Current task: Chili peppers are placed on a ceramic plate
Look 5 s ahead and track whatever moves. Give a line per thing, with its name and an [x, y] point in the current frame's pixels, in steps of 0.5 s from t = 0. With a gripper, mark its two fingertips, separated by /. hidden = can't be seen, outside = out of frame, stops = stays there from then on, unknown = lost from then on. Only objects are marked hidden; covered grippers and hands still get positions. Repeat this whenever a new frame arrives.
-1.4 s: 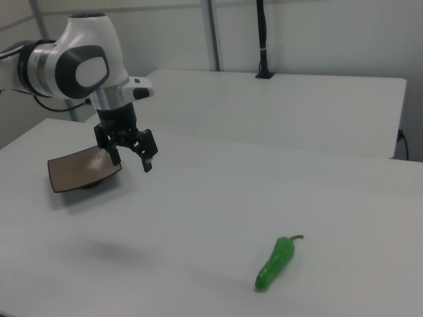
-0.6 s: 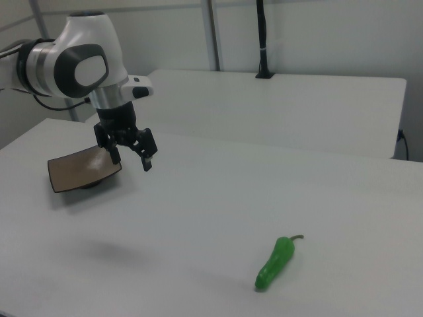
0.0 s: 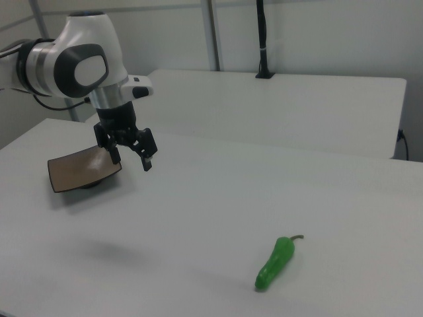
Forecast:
green chili pepper: [276, 262] [276, 262] [276, 262] [276, 262] [276, 262] [276, 262] [276, 262] [278, 262] [281, 263] [282, 262] [264, 247]
gripper: [147, 169]/[119, 163] [149, 169]/[120, 163] [174, 170]/[145, 165] [208, 182]/[177, 178] [244, 202]/[213, 200] [266, 225]/[235, 222] [290, 250]/[257, 248] [295, 260]/[262, 258] [295, 264]/[271, 262] [292, 265]/[277, 264] [290, 260]/[275, 259]

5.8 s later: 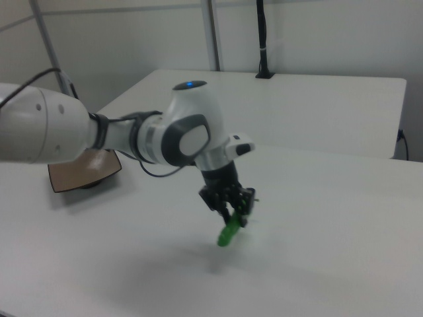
green chili pepper: [236, 223] [191, 195] [146, 167] [116, 151] [102, 151] [94, 162] [91, 166] stops
gripper: [244, 225]/[230, 223] [195, 198]/[182, 195] [150, 168]/[140, 163] [118, 153]/[109, 146] [100, 156]/[92, 148] [92, 162]/[79, 150] [94, 161]/[76, 145] [96, 170]/[71, 163] [111, 171]/[84, 172] [129, 160]/[102, 160] [132, 164]/[105, 159]

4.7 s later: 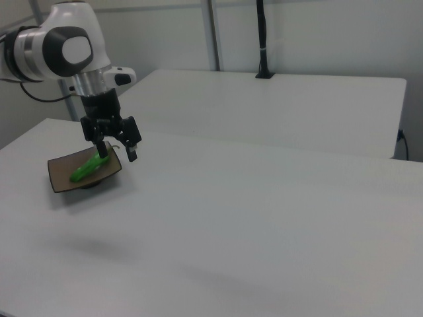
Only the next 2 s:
gripper: [133, 160]/[106, 157] [128, 170]/[102, 165] [130, 173]/[104, 167] [132, 171]/[106, 164] [130, 170]/[105, 162]

